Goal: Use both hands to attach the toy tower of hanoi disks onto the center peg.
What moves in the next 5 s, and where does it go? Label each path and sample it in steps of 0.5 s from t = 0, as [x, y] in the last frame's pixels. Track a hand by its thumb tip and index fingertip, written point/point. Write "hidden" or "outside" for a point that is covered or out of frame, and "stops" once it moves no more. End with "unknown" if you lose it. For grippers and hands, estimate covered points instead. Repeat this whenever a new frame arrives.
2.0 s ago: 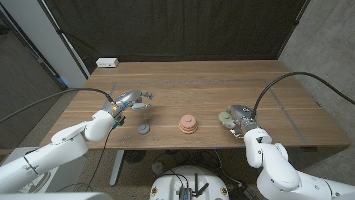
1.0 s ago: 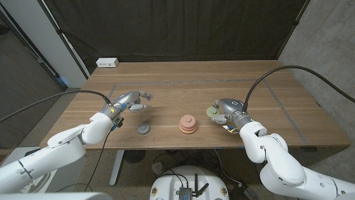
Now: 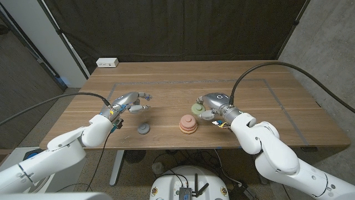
green disk: [198, 109] [192, 108] [190, 109] [189, 112] [188, 115] [188, 116] [188, 118] stops
right robot hand: [198, 116]/[199, 102] [192, 115]/[191, 102] [190, 116]/[189, 103] [190, 118]/[188, 105] [189, 121]/[188, 107] [189, 122]/[187, 109] [189, 123]/[187, 110] stops

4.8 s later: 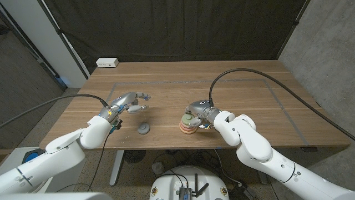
right robot hand: [189, 125]/[187, 112] [191, 125]/[188, 112] [192, 125]/[188, 111] [195, 123]/[191, 109] [199, 120]/[196, 106] [205, 118]/[203, 104] [214, 116]/[212, 102] [222, 115]/[222, 100] [227, 115]/[228, 100] [229, 116]/[230, 101] [230, 117]/[231, 103]

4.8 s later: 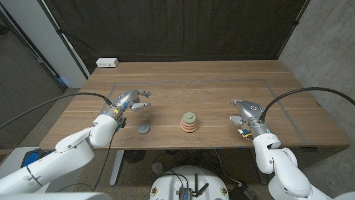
left robot hand: [151, 104]/[151, 94] [149, 109]/[151, 98] [148, 113]/[151, 102] [146, 118]/[151, 106] [144, 123]/[150, 109] [142, 127]/[149, 111] [141, 130]/[147, 113] [141, 132]/[147, 115] [142, 134]/[147, 118] [142, 135]/[147, 120] [143, 136]/[148, 121]

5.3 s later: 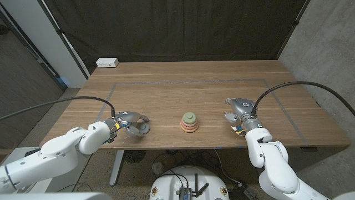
small gray disk: [144, 129] [144, 128] [144, 128] [143, 127] [143, 123] [144, 118] [145, 114] [147, 109] [151, 107] [158, 106] [164, 106]
left robot hand: [143, 136]/[148, 121] [143, 134]/[147, 122] [143, 134]/[147, 122] [142, 133]/[146, 121] [141, 129]/[147, 117] [142, 125]/[147, 113] [142, 119]/[148, 108] [144, 115]/[151, 104] [148, 113]/[155, 102] [153, 111]/[162, 101] [160, 111]/[169, 100]

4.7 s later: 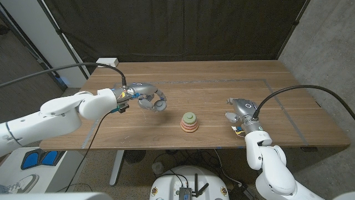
small gray disk: [160, 106] [167, 106] [174, 106] [180, 107] [184, 108] [187, 110] [190, 112] [190, 114] stops
left robot hand: [156, 111]/[165, 100] [163, 111]/[172, 100] [169, 111]/[179, 101] [174, 112]/[185, 102] [179, 113]/[190, 104] [182, 115]/[193, 106] [185, 117]/[195, 107] stops
right robot hand: [225, 114]/[227, 102] [226, 115]/[229, 102] [228, 115]/[230, 103] [229, 116]/[231, 103] [230, 116]/[233, 104] stops

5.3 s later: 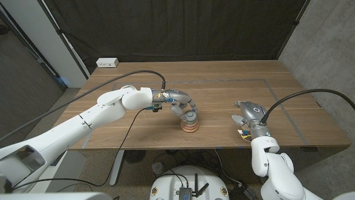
left robot hand: [185, 119]/[195, 110] [185, 119]/[195, 110] [185, 119]/[195, 111] [184, 119]/[197, 111] [184, 120]/[196, 108] [182, 119]/[191, 105] [176, 115]/[184, 102] [170, 111]/[176, 99] [164, 108]/[168, 96] [157, 106]/[160, 94] [151, 104]/[152, 92]

